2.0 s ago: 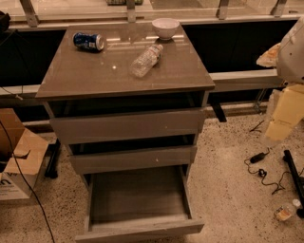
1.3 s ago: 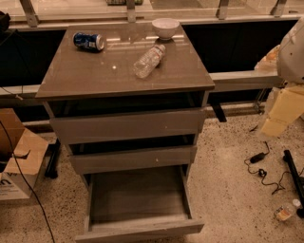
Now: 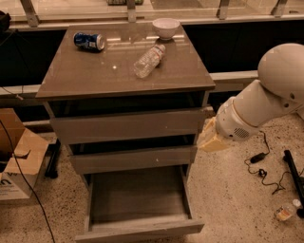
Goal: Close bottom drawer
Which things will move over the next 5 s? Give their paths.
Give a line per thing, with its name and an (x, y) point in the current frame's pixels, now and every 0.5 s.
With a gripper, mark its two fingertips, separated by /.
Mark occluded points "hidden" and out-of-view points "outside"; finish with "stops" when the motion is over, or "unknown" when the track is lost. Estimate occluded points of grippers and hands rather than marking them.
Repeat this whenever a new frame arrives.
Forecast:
robot gripper with yellow fingers: (199, 149)/(199, 141) (195, 154)/(194, 147) (186, 169)/(185, 163) (184, 184)/(183, 178) (182, 193)/(181, 187) (179, 197)/(178, 192) (176, 205)/(175, 199) (175, 213)/(174, 208) (176, 220)/(175, 216) (177, 228)/(175, 224) (176, 232)/(175, 227)

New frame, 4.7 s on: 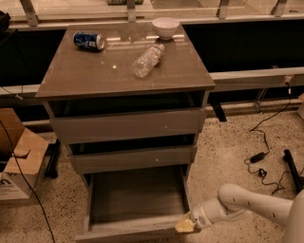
grey wooden drawer: (139, 204) (139, 204) (139, 204) (139, 204) (139, 204) (138, 202) (138, 200) (138, 197) (137, 192) (137, 190) (137, 188)
robot gripper with yellow fingers: (177, 231)/(175, 226) (176, 232)/(175, 228) (175, 234)/(174, 230) (175, 236)/(173, 231) (175, 237)/(173, 232) (174, 234)/(172, 230) (172, 232)/(171, 227) (171, 229)/(170, 224) (170, 224)/(168, 219) (166, 218)/(165, 213) (162, 212)/(161, 207)

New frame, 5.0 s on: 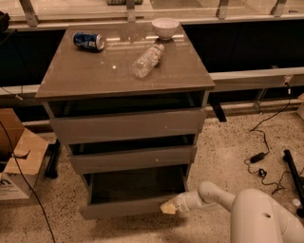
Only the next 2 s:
grey wooden drawer: (137, 188) (136, 186) (136, 184) (136, 182) (136, 179)
robot gripper with yellow fingers: (162, 212)/(161, 207) (161, 208)/(160, 203) (159, 204)/(158, 199) (157, 201)/(156, 195) (152, 202)/(156, 191)

